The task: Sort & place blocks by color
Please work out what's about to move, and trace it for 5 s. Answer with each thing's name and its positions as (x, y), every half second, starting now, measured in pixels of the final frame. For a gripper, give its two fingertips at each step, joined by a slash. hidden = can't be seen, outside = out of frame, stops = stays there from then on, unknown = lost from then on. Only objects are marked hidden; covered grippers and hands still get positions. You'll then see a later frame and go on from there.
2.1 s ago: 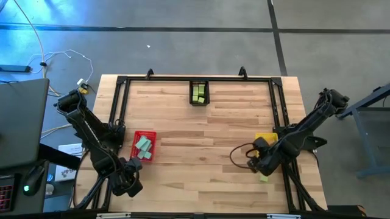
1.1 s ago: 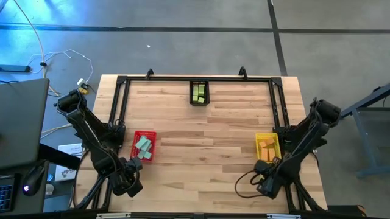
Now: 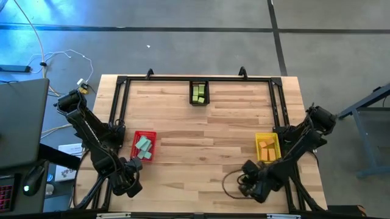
green block: hidden hidden (205, 119) (202, 100) (202, 97) stops
orange block: hidden hidden hidden hidden hidden (135, 180) (136, 181) (138, 182) (140, 182) (157, 185) (185, 179)
robot's left gripper: (134, 179)/(138, 186) (133, 180)/(136, 187) (132, 179)/(136, 186) (131, 179)/(136, 186) (131, 180)/(135, 187) (131, 181)/(135, 188) (131, 180)/(136, 186) (132, 179)/(137, 185) (139, 184)/(141, 187) (156, 186)/(158, 190) (186, 181)/(186, 185)
robot's right gripper: (242, 180)/(245, 177) (219, 158)/(221, 155) (200, 122)/(202, 118) (200, 99)/(203, 97) (200, 95)/(203, 93) (197, 94)/(203, 90) (194, 97)/(200, 93) (196, 105)/(200, 100) (200, 133)/(203, 125) (200, 148)/(201, 138) (203, 160)/(201, 149)

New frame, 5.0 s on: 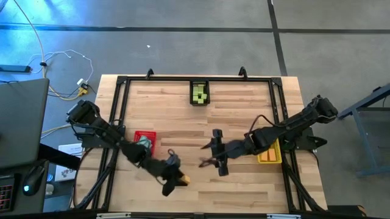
orange block: (185, 179) (198, 165) (200, 158) (202, 151) (202, 151) (202, 152) (202, 152) hidden hidden hidden hidden
robot's left gripper: (186, 181)/(186, 185) (200, 168)/(199, 172) (205, 156)/(204, 159) (206, 152)/(205, 155) (206, 152)/(205, 155) (206, 153)/(205, 156) (205, 153)/(205, 157) (205, 150)/(205, 156) (201, 152)/(201, 160) (198, 163)/(197, 171) (192, 156)/(191, 164)
robot's right gripper: (203, 160)/(201, 149) (206, 167)/(205, 156) (205, 165)/(204, 154) (200, 159)/(199, 147) (197, 155)/(197, 149) (197, 157)/(198, 148) (198, 156)/(198, 150) (202, 152)/(203, 146) (220, 145)/(222, 141) (249, 135)/(253, 133) (269, 142)/(273, 140)

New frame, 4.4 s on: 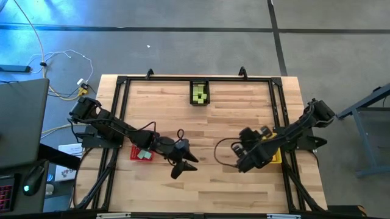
robot's left gripper: (198, 163)/(197, 170) (194, 159)/(192, 167) (181, 141)/(181, 150) (166, 133)/(166, 141) (157, 132)/(155, 141) (153, 136)/(150, 144) stops
robot's right gripper: (243, 136)/(247, 133) (266, 140)/(270, 139) (269, 143)/(275, 141) (259, 137)/(267, 133) (246, 129)/(251, 122) (237, 142)/(238, 133) (237, 138)/(236, 131) (243, 126)/(242, 120) (244, 129)/(243, 122) stops

